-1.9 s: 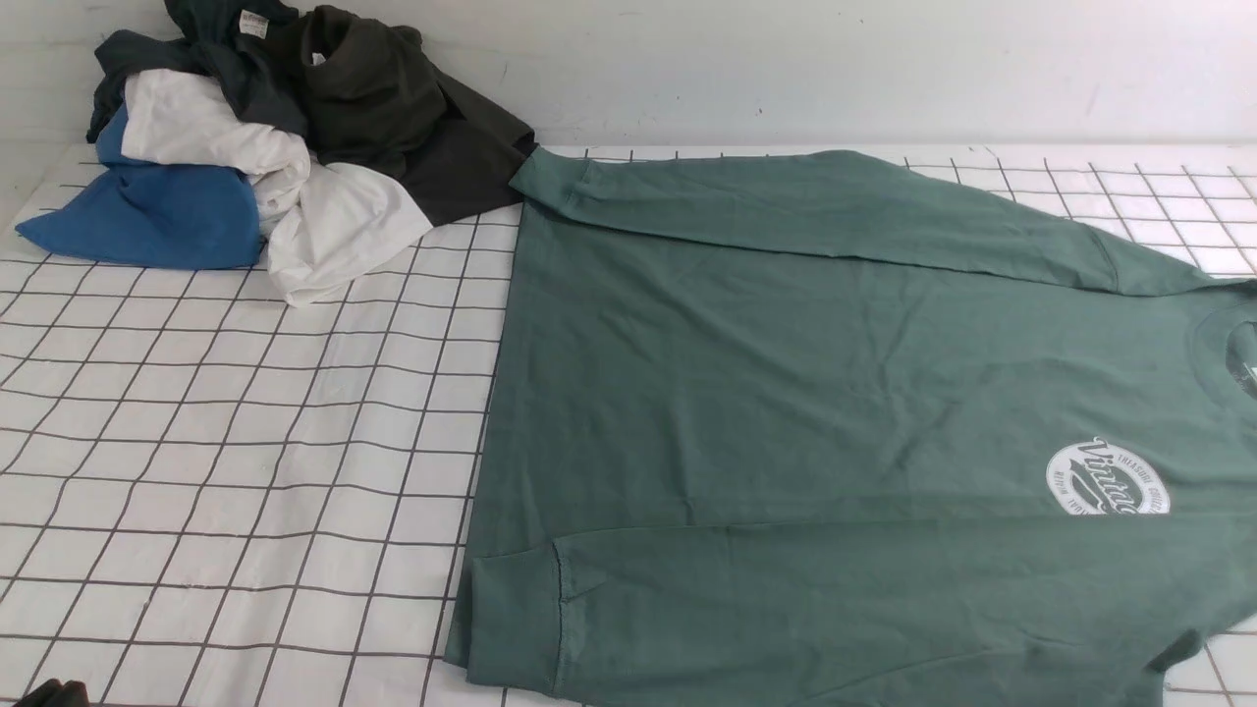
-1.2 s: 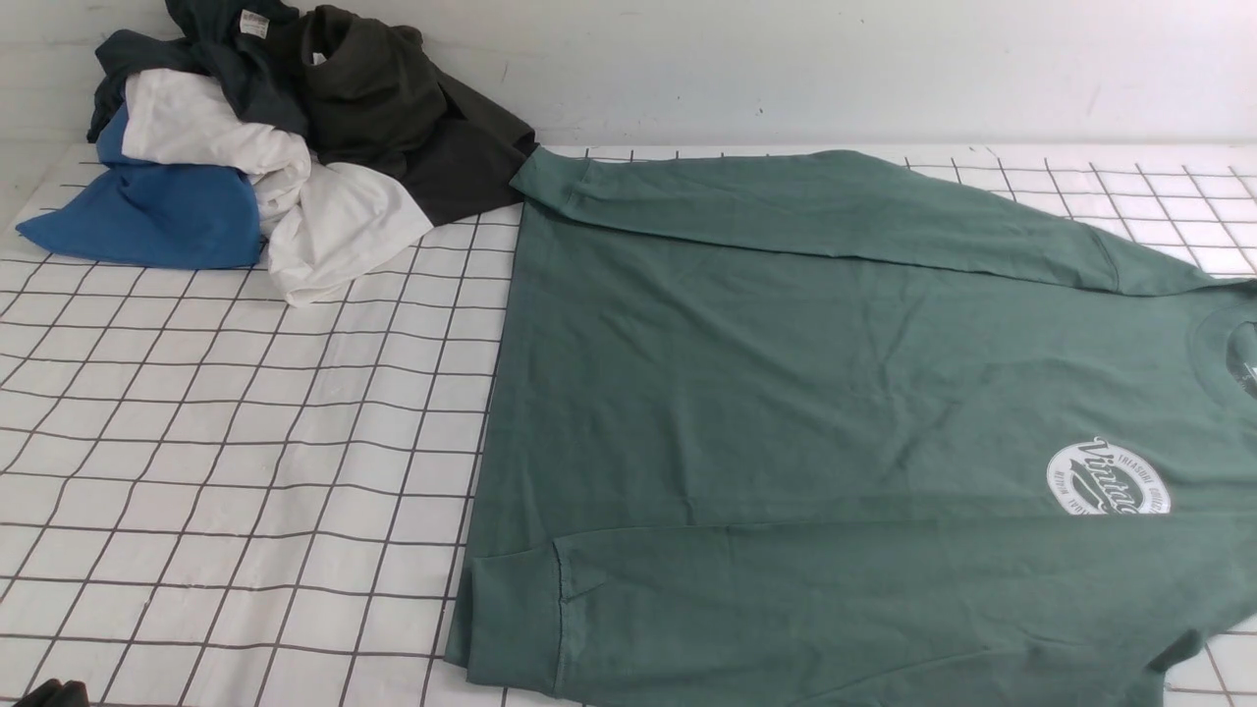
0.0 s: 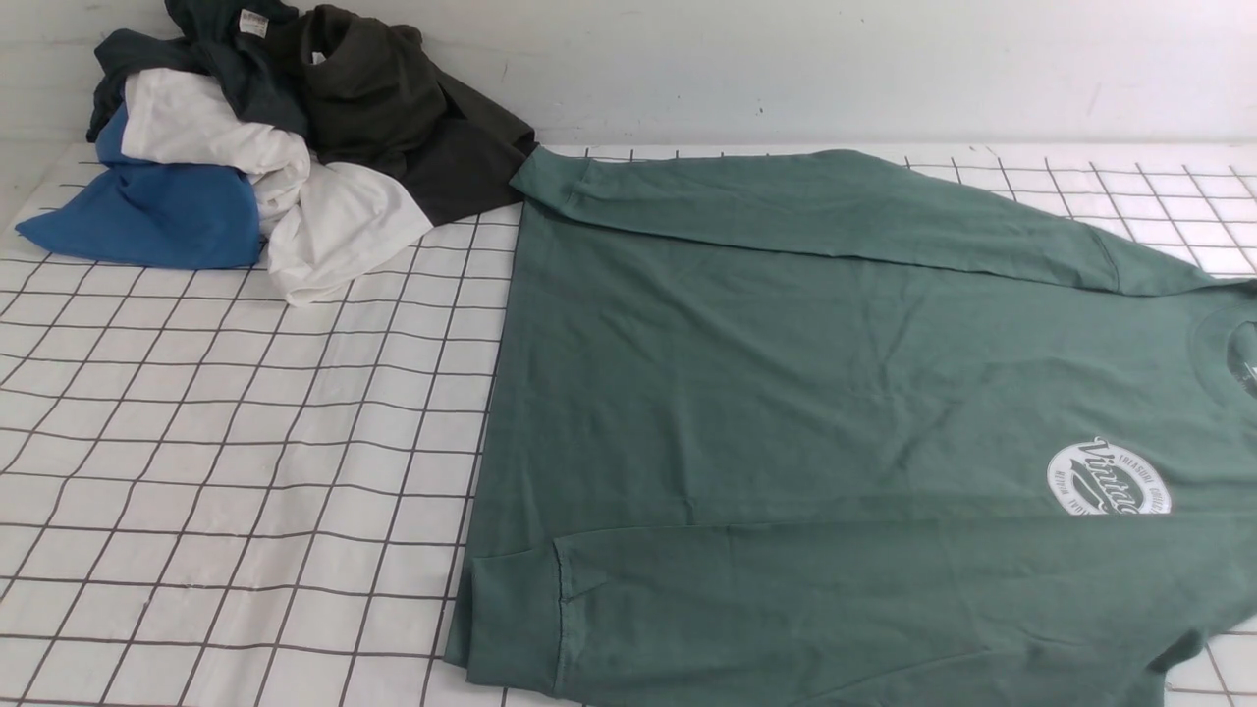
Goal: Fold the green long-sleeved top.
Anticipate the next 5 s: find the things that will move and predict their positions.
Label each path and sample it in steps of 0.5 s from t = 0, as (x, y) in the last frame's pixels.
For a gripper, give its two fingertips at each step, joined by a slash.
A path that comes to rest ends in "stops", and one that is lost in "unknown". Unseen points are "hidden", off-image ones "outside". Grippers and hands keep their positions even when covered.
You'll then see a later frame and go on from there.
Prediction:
robot's left gripper: outside (149, 312)/(153, 313) (415, 589)/(424, 592) (474, 585)/(535, 595) (477, 588)/(522, 595) (528, 454)/(528, 454) (466, 576)/(504, 589) (485, 588)/(491, 591) (501, 416)/(503, 417) (440, 620)/(447, 623) (436, 595)/(482, 616)
robot's right gripper: outside outside (1163, 588)/(1164, 588) (1075, 539)/(1076, 538) stops

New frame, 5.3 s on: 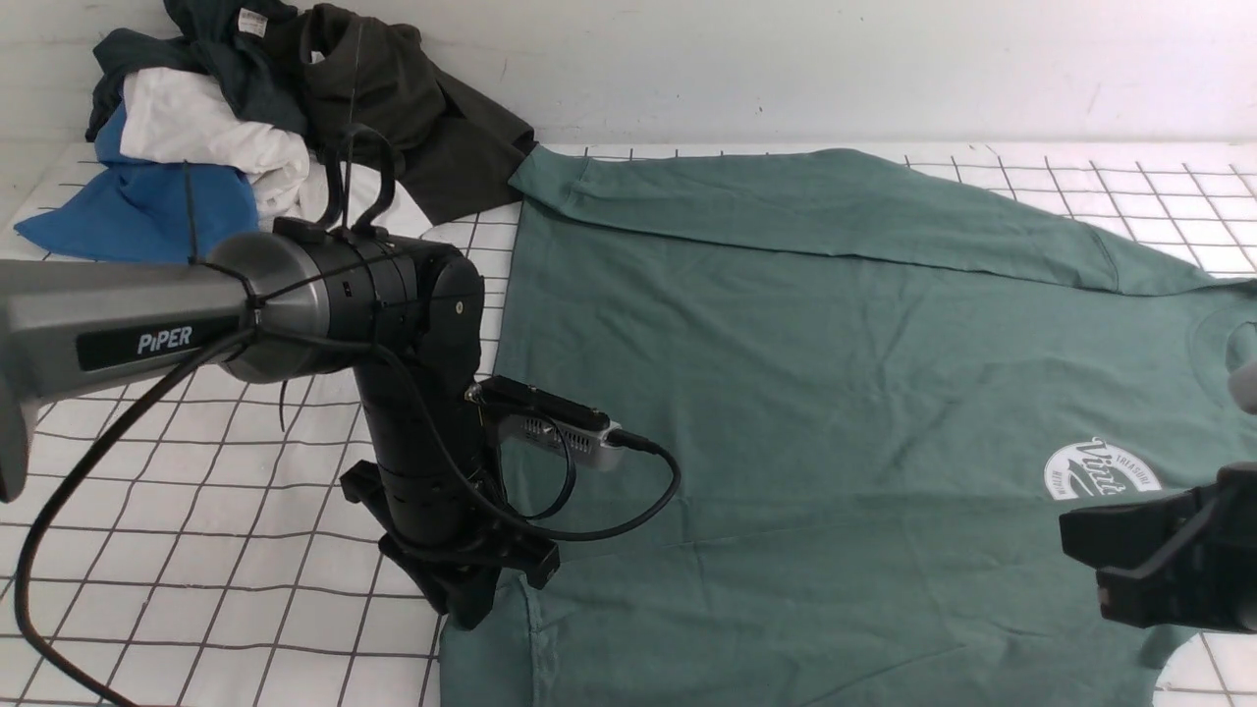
robot's left gripper: (451, 609)/(474, 621) (509, 468)/(510, 469) (462, 587)/(464, 588) (442, 582)/(473, 599) (445, 596)/(473, 612) (520, 469)/(522, 469) (572, 226)/(574, 227) (493, 264)/(527, 275) (560, 350)/(574, 353) (577, 324)/(577, 324) (521, 304)/(525, 305)

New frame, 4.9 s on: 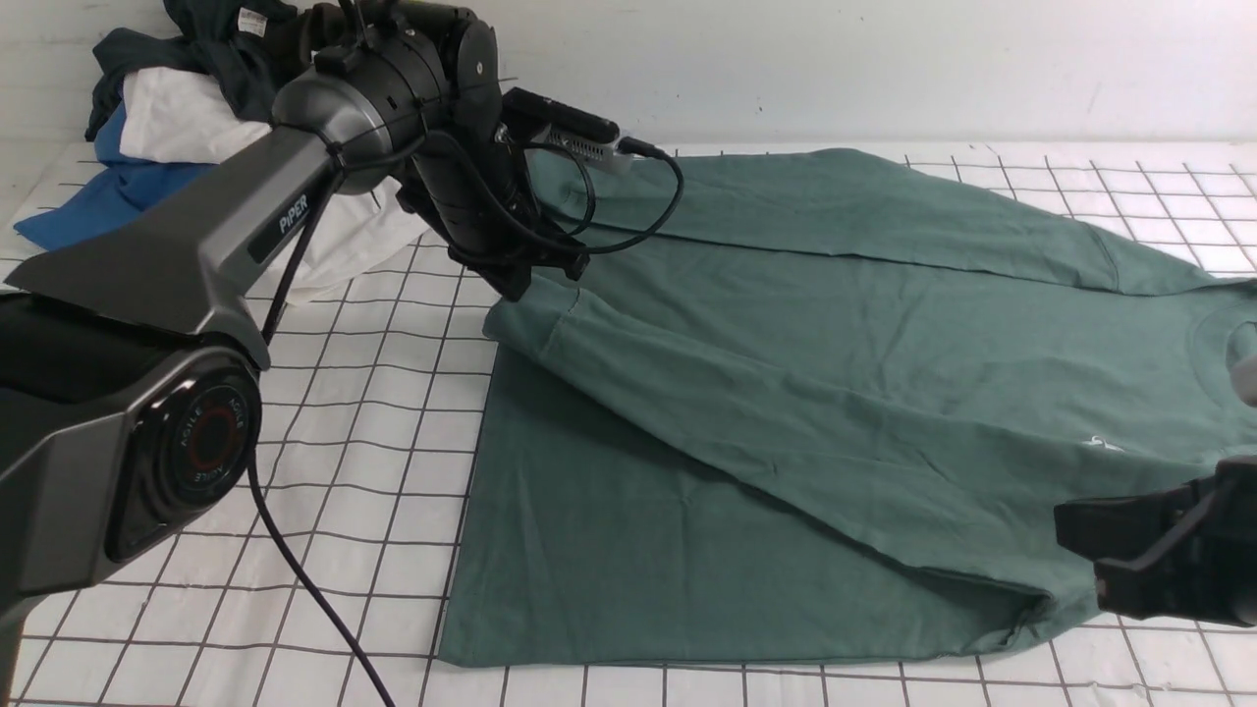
green long-sleeved top: (843, 416) (843, 416) (843, 416) (843, 417) (843, 419) (834, 430) (823, 444) stops
robot's left gripper: (518, 291)/(518, 291) (523, 225)/(569, 239) (473, 219)/(523, 237) (419, 102)/(476, 120) (380, 216)/(428, 234) (412, 204)/(459, 219) (454, 152)/(519, 165) (495, 201)/(553, 194) (529, 185)/(537, 183) (543, 153)/(553, 151) (540, 181)/(591, 174)
robot's right gripper: (1065, 523)/(1066, 523) (1020, 558)/(1021, 558) (652, 518)/(653, 517) (443, 652)/(450, 639) (449, 649)/(467, 611) (431, 674)/(433, 671) (445, 705)/(475, 653) (604, 648)/(640, 613) (628, 644)/(653, 616) (684, 576)/(710, 547) (689, 583)/(717, 555)

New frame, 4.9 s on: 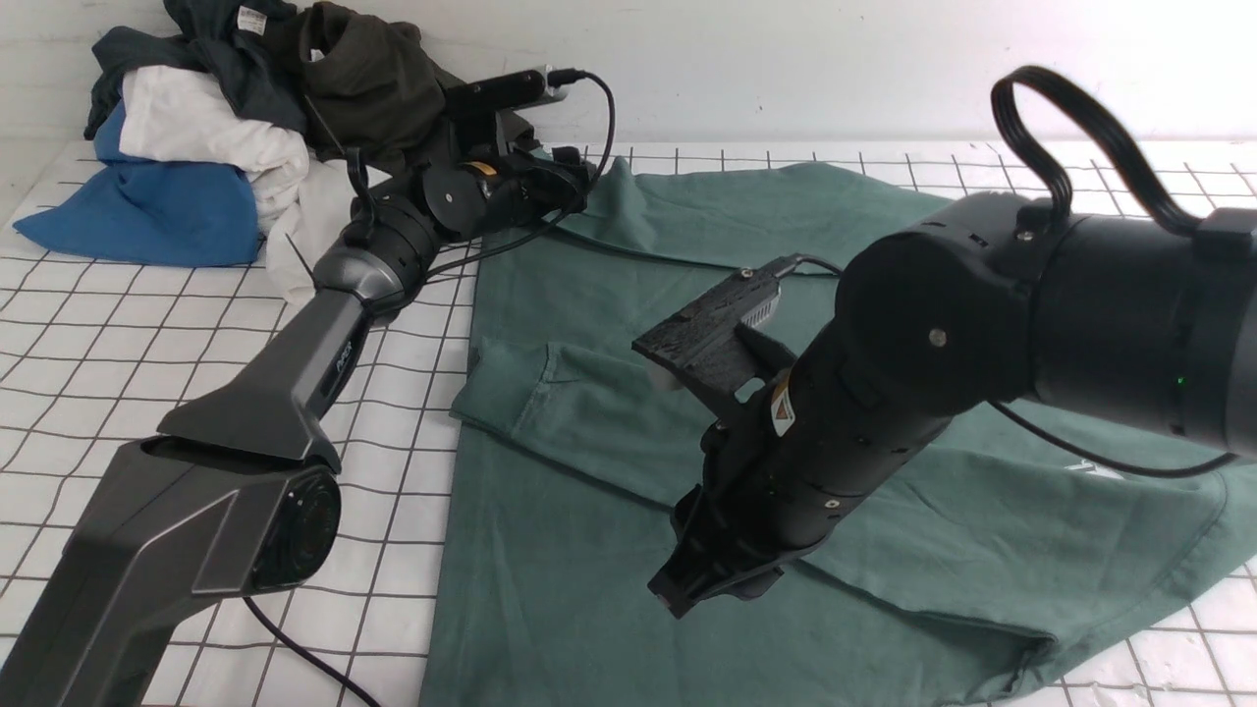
robot's left gripper: (542, 182)/(594, 174) (516, 201)/(565, 191) (535, 173)/(537, 173) (531, 187)/(532, 187) (552, 172)/(553, 172) (530, 402)/(531, 403) (544, 378)/(546, 379) (496, 331)/(554, 370) (535, 465)/(592, 508) (463, 685)/outside (455, 693)/(455, 695)
robot's right gripper: (689, 581)/(717, 553) (695, 592)/(723, 563) (696, 591)/(724, 563) (717, 593)/(745, 564) (1011, 441)/(1051, 408) (1245, 463)/outside (1139, 505)/(1146, 501) (1093, 512)/(1093, 512) (1100, 668)/(1100, 668) (960, 703)/(960, 703) (995, 652)/(995, 652)

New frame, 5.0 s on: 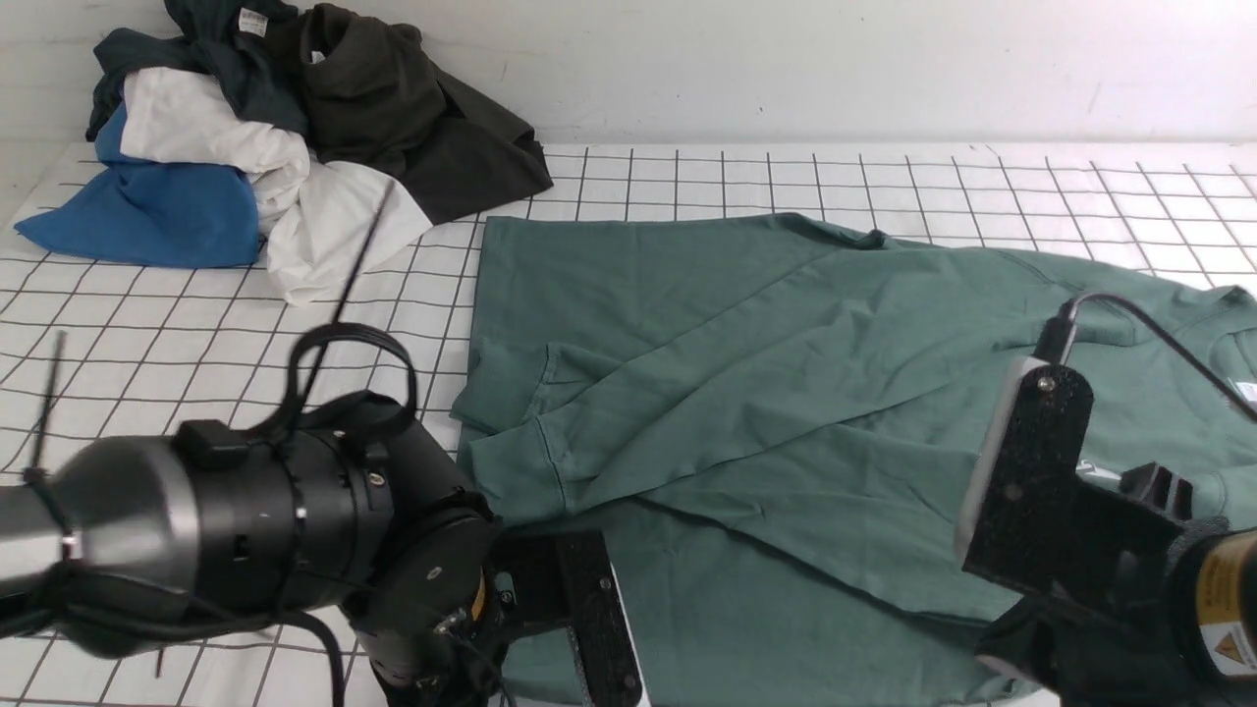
green long-sleeved top: (825, 465) (827, 448) (827, 449) (818, 426) (806, 397) (785, 352) (788, 335) stops
robot's left gripper: (455, 693)/(455, 695) (360, 580)/(360, 582) (360, 595)/(361, 597) (352, 604)/(353, 605) (339, 579)/(340, 581) (369, 180)/(370, 181) (441, 203)/(469, 212) (444, 179)/(472, 187) (521, 245)/(521, 245) (513, 271)/(513, 271) (519, 132)/(519, 132)
robot's right gripper: (995, 652)/(995, 652) (1170, 705)/(1171, 704) (1152, 676)/(1166, 612) (1169, 610)/(1170, 608) (1178, 582)/(1180, 580) (1109, 276)/(1110, 274) (1023, 250)/(1038, 237) (849, 287)/(849, 287) (838, 245)/(838, 245) (949, 283)/(949, 283) outside

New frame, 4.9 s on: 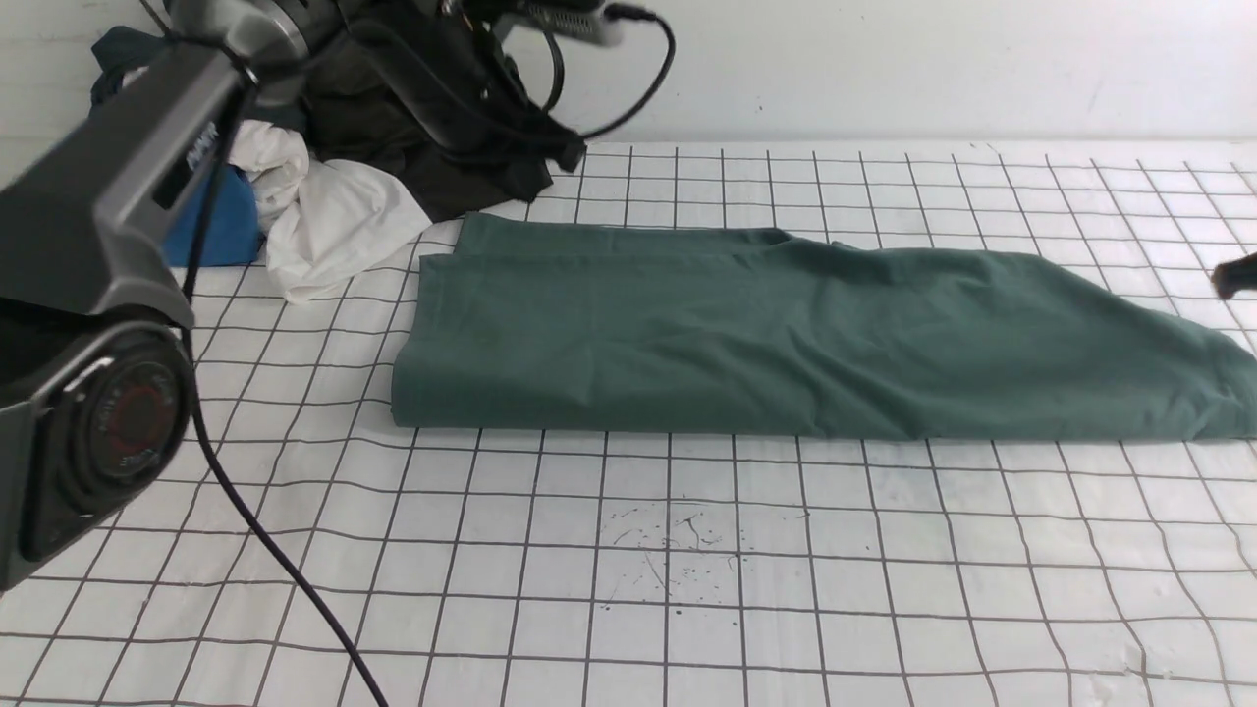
green long-sleeved top: (793, 338) (793, 338) (793, 338) (880, 346) (756, 328) (733, 342) stops
robot's left gripper: (529, 183)/(529, 183) (382, 207)/(382, 207) (179, 432)/(179, 432) (143, 651)/(143, 652) (183, 591)/(183, 591) (202, 610)/(202, 610) (122, 499)/(122, 499) outside outside outside outside
robot's right gripper: outside outside (1208, 389)/(1246, 397) outside (682, 166)/(686, 167) (544, 216)/(581, 218) (532, 371)/(532, 371) outside outside (1132, 589)/(1132, 588) (1124, 624)/(1124, 624)

